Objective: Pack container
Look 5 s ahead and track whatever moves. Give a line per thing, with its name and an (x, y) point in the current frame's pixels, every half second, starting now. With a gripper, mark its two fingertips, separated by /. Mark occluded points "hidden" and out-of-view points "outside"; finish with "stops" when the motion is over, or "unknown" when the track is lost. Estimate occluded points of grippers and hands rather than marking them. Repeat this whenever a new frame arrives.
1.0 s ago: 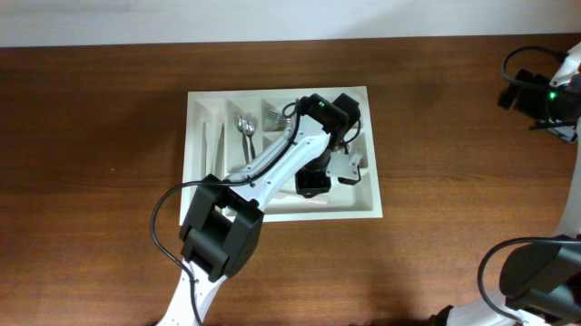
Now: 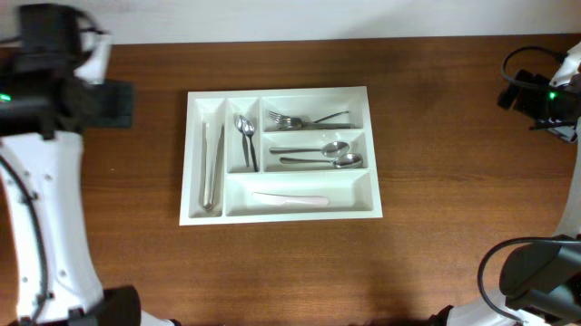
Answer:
left gripper: (80, 81)/(80, 127) (24, 102)/(31, 144) (20, 103)/(27, 145) (20, 103)/(27, 145) (20, 103)/(27, 145) (20, 103)/(27, 145) (20, 103)/(27, 145) (21, 103)/(28, 145) (22, 102)/(29, 144) (46, 132)/(72, 158) (78, 173)/(131, 176)
right gripper: (502, 105)/(521, 72) (502, 105)/(521, 72) (490, 111)/(505, 74) (461, 129)/(475, 91) (463, 161)/(529, 170) (418, 201)/(471, 204) (412, 214)/(461, 214) (407, 225)/(454, 223) (406, 229)/(452, 226) stops

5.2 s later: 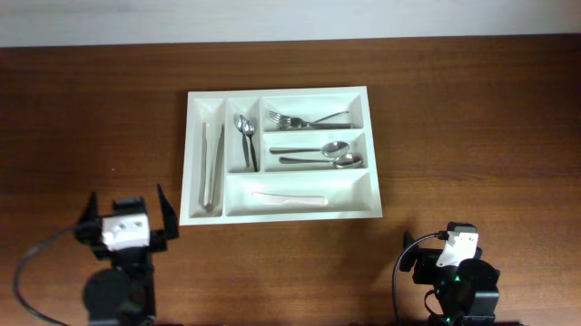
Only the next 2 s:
left gripper: (93, 192)/(159, 185) (116, 206)/(175, 201) (125, 210)/(181, 206) stops

